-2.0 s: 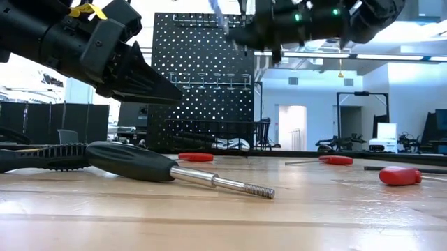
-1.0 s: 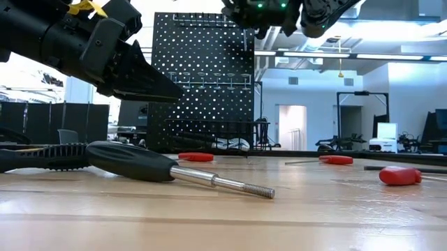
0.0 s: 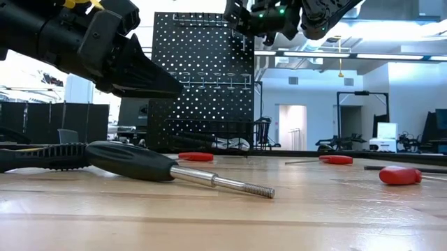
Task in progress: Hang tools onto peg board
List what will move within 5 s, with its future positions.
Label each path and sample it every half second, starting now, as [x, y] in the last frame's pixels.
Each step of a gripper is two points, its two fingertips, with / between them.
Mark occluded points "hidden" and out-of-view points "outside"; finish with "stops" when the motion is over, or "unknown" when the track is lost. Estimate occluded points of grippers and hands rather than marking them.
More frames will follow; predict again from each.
black driver with thick steel shaft: [176, 169] [176, 169] [176, 169] [176, 169] [176, 169] [176, 169] [176, 169] [176, 169] [176, 169] [185, 167] [194, 163]
robot's left gripper: [176, 93]/[179, 87] [176, 92]/[179, 87] [176, 92]/[179, 87] [177, 90]/[181, 84] [176, 92]/[179, 87] [176, 92]/[179, 87] [175, 92]/[179, 87] [172, 90]/[176, 86] [159, 101]/[148, 102] [119, 133]/[92, 138] [130, 166]/[120, 169]
robot's right gripper: [230, 26]/[230, 27] [228, 35]/[230, 36] [222, 49]/[231, 52] [235, 31]/[235, 31] [227, 56]/[227, 56] [230, 31]/[230, 31] [230, 48]/[230, 48] [221, 64]/[221, 64] [230, 69]/[233, 78] [212, 120]/[211, 141] [242, 152]/[231, 159]

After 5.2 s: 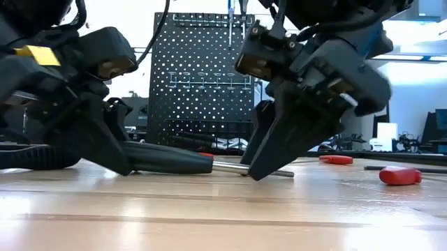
black driver with thick steel shaft: [196, 161] [180, 109] [185, 125] [190, 141] [196, 157] [187, 156] [178, 156] [171, 157] [187, 137] [200, 46] hidden
robot's left gripper: [139, 163]/[132, 166] [145, 111]/[140, 112] [124, 115]/[119, 122] [126, 112]/[122, 119] [126, 112]/[122, 119] [123, 111]/[118, 117] [124, 110]/[119, 116] [124, 109]/[120, 115] [110, 59]/[109, 57] [101, 43]/[101, 39] [101, 42]/[101, 38]
robot's right gripper: [255, 176]/[243, 174] [243, 170]/[243, 170] [242, 172]/[242, 172] [261, 172]/[260, 168] [249, 178]/[250, 178] [233, 163]/[233, 163] [229, 138]/[230, 139] [220, 174]/[222, 171] [222, 157]/[222, 157] [212, 54]/[213, 55] outside

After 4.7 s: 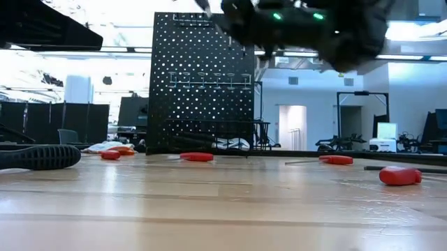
black driver with thick steel shaft: [212, 15] hidden hidden hidden [219, 8] [219, 16] [219, 19] stops
robot's left gripper: [101, 42]/[101, 38] [101, 42]/[101, 38] [101, 42]/[101, 39] [101, 41]/[101, 39] [101, 41]/[101, 38] [101, 41]/[102, 38] [101, 41]/[101, 38] [101, 44]/[100, 40] [47, 70]/[11, 42] outside outside
robot's right gripper: [214, 24]/[214, 24] outside [221, 5]/[222, 6] [219, 12]/[220, 12] [219, 21]/[219, 22] [215, 35]/[216, 36] [207, 57]/[217, 59] [200, 60]/[209, 59] [222, 74]/[222, 73] [226, 99]/[226, 87] [208, 90]/[211, 80]

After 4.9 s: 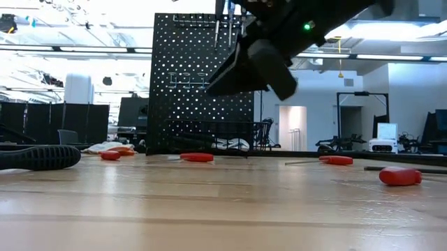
black ribbed-handle screwdriver: [31, 158] [59, 136] [154, 59] [181, 8] [182, 4] [182, 9] [182, 15] stops
robot's left gripper: outside outside [133, 95]/[133, 95] [189, 1]/[189, 1] [177, 7]/[177, 7] [182, 29]/[182, 29] [180, 43]/[186, 42] [165, 47]/[174, 48] [170, 28]/[171, 23] [155, 53]/[153, 53] [148, 85]/[147, 85]
robot's right gripper: [211, 91]/[212, 81] [229, 93]/[231, 79] [264, 73]/[266, 56] [303, 61]/[307, 53] [300, 90]/[303, 80] [300, 90]/[303, 80] [301, 89]/[303, 80] [305, 89]/[307, 79] [236, 118]/[236, 117] [214, 110]/[220, 110] [198, 143]/[208, 140]

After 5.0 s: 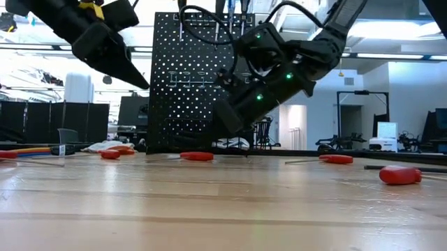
red T-handle hex key: [189, 158] [189, 158] [186, 158] [187, 138] [181, 116] [175, 102] [178, 103] [179, 103] [179, 102] [179, 101] [180, 105]
robot's left gripper: [148, 85]/[147, 85] [160, 104]/[159, 108] [166, 106]/[163, 108] [172, 98]/[170, 101] [176, 102]/[177, 96] [175, 103]/[175, 93] [177, 96]/[177, 93] stops
robot's right gripper: [198, 143]/[208, 140] [193, 161]/[200, 157] [195, 169]/[197, 167] [193, 137]/[195, 133] [189, 112]/[191, 107] [181, 94]/[184, 89] [182, 97]/[186, 89] [196, 109]/[200, 103] [190, 96]/[192, 100] [189, 93]/[191, 97] [190, 95]/[191, 96]

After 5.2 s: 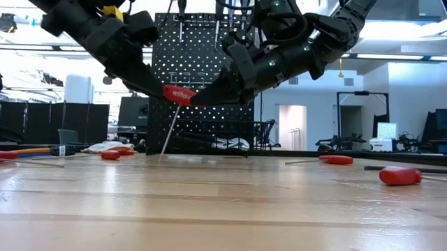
red T-handle hex key: [181, 108] [197, 52] [232, 25] [249, 37] [247, 50] [247, 60] [247, 70] [247, 77] stops
red T-handle hex key: [328, 160] [328, 160] [328, 160] [328, 160] [328, 160] [328, 160] [328, 160] [328, 160] [328, 160] [324, 160] [275, 96]
robot's left gripper: [164, 96]/[161, 92] [138, 82]/[135, 77] [131, 75]/[128, 70] [130, 75]/[128, 69] [130, 74]/[128, 69] [130, 75]/[128, 69] [130, 75]/[128, 69] [131, 74]/[128, 69] [139, 65]/[135, 61] [138, 65]/[135, 61] [152, 51]/[146, 45]
robot's right gripper: [193, 102]/[194, 103] [207, 53]/[208, 54] [239, 17]/[240, 17] [257, 30]/[258, 30] [253, 42]/[254, 42] [248, 65]/[250, 65] [274, 48]/[276, 51] [329, 121]/[333, 120] [337, 157]/[344, 152] [334, 169]/[337, 167] [287, 110]/[288, 109]

